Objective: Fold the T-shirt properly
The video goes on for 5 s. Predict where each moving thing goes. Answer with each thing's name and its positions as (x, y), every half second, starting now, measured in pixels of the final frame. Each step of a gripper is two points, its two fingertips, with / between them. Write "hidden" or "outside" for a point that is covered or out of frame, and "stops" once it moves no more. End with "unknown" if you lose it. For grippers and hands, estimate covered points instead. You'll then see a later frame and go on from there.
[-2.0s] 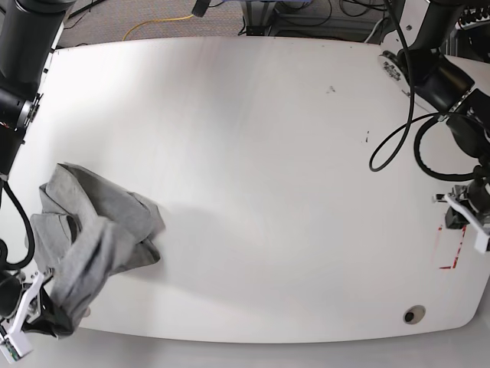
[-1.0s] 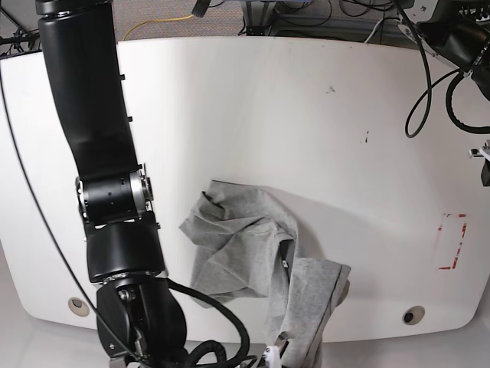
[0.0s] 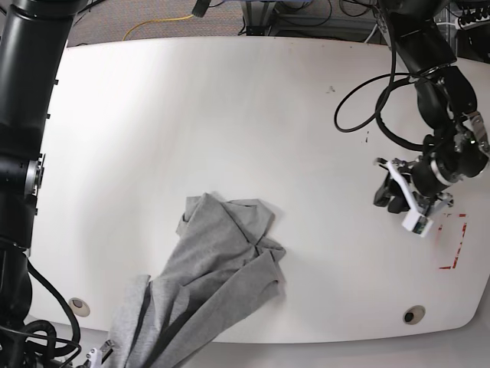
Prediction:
grey T-shirt: (205, 279) (182, 276) (174, 274) (174, 274) (174, 274) (174, 274) (174, 274) (174, 274) (174, 274) (175, 274) (181, 276)
robot's left gripper: (392, 216)/(381, 211) (308, 220)/(288, 205) (244, 221)/(226, 208) (218, 213)/(200, 201) (214, 216)/(193, 205) (223, 217)/(201, 206) (231, 220)/(209, 211) (229, 220)/(205, 210) (212, 216)/(205, 213) (215, 218)/(214, 218) (283, 257)/(283, 257)

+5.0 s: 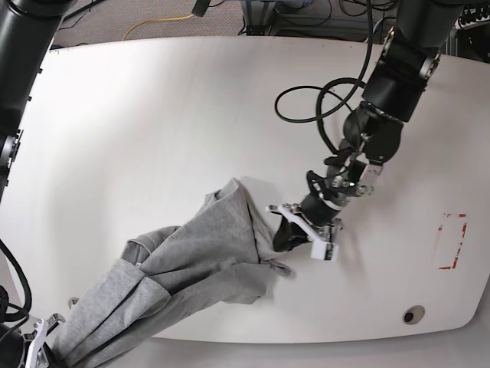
grey T-shirt: (181, 276) (205, 275) (253, 287) (278, 303) (264, 299) (259, 238) (254, 202) (248, 183) (247, 177) stops
robot's left gripper: (283, 257)/(283, 257) (395, 279)/(394, 279) (488, 306)/(488, 306) outside outside (484, 225)/(484, 225) (441, 155)/(440, 155) (427, 116)/(423, 115) (440, 157)/(420, 148) (401, 229)/(379, 220) (352, 238)/(331, 229)
robot's right gripper: outside outside outside outside outside (39, 270)/(38, 270) (58, 189)/(58, 189) (76, 160)/(76, 160) (82, 166)/(81, 166) (82, 168)/(81, 168) (81, 171)/(80, 171)

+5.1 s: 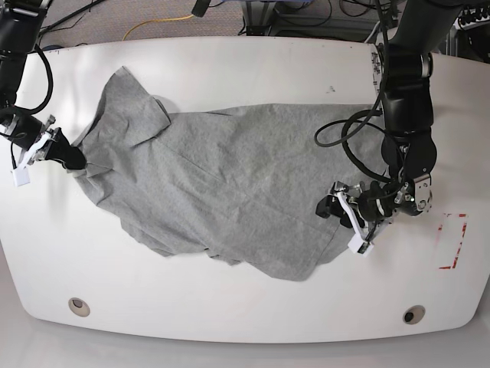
robot's left gripper: (344, 232)/(323, 224) (335, 226)/(316, 219) (338, 238)/(318, 232) (344, 236)/(322, 231) (341, 233)/(319, 229) (323, 224)/(302, 217) (318, 222)/(297, 211) (323, 223)/(301, 212) (336, 222)/(314, 212) (325, 222)/(325, 222) (335, 231)/(334, 231)
robot's right gripper: (81, 172)/(80, 172) (81, 172)/(80, 172) (80, 176)/(79, 176) (83, 175)/(82, 175) (83, 178)/(82, 178) (85, 183)/(84, 183) (87, 181)/(87, 181) stops

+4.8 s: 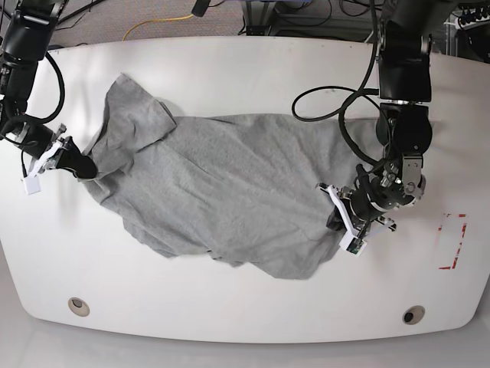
grey T-shirt: (251, 182) (252, 183) (252, 183) (252, 183) (252, 183) (253, 184) (253, 183) (253, 182) (253, 182) (253, 182) (259, 191)
robot's left gripper: (332, 234)/(332, 234) (349, 207)/(349, 207) (366, 203)/(353, 195) (352, 239)/(331, 226) (330, 221)/(311, 210) (319, 228)/(319, 228) (334, 218)/(327, 213) (334, 215)/(322, 204) (331, 213)/(327, 209) (323, 219)/(322, 219) (390, 248)/(390, 248)

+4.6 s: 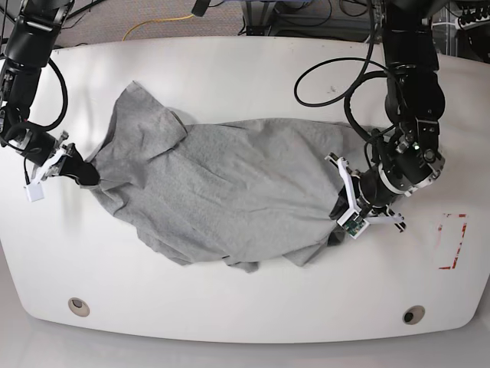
grey T-shirt: (253, 182) (261, 193) (268, 205) (260, 234) (248, 268) (239, 287) (239, 249) (240, 210) (240, 177) (240, 169) (240, 163)
robot's left gripper: (332, 225)/(331, 225) (394, 239)/(394, 239) (396, 269)/(396, 269) (419, 335)/(419, 335) outside (440, 328)/(440, 328) (415, 229)/(415, 229) (405, 158)/(405, 158) (403, 130)/(403, 130) (410, 125)/(410, 125) (410, 117)/(410, 117)
robot's right gripper: (94, 188)/(93, 188) (92, 189)/(92, 189) (72, 220)/(72, 220) (58, 296)/(57, 296) outside (57, 341)/(56, 342) (63, 259)/(63, 259) (82, 173)/(82, 173) (99, 129)/(98, 129) (87, 120)/(86, 120) (101, 115)/(78, 112)

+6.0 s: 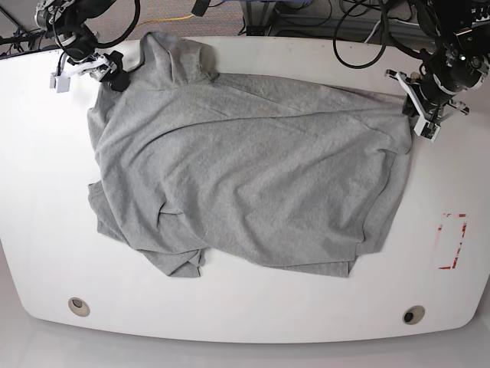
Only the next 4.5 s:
robot's left gripper: (409, 121)/(409, 121) (405, 120)/(405, 120) (403, 120)/(394, 115) (423, 147)/(404, 139) (424, 158)/(407, 153) (404, 159)/(387, 153) (398, 152)/(382, 145) (394, 136)/(388, 133) (398, 136)/(398, 136) (405, 134)/(404, 134)
robot's right gripper: (118, 92)/(101, 81) (107, 98)/(101, 94) (106, 96)/(106, 96) (111, 97)/(110, 97) (116, 100)/(116, 100) stops

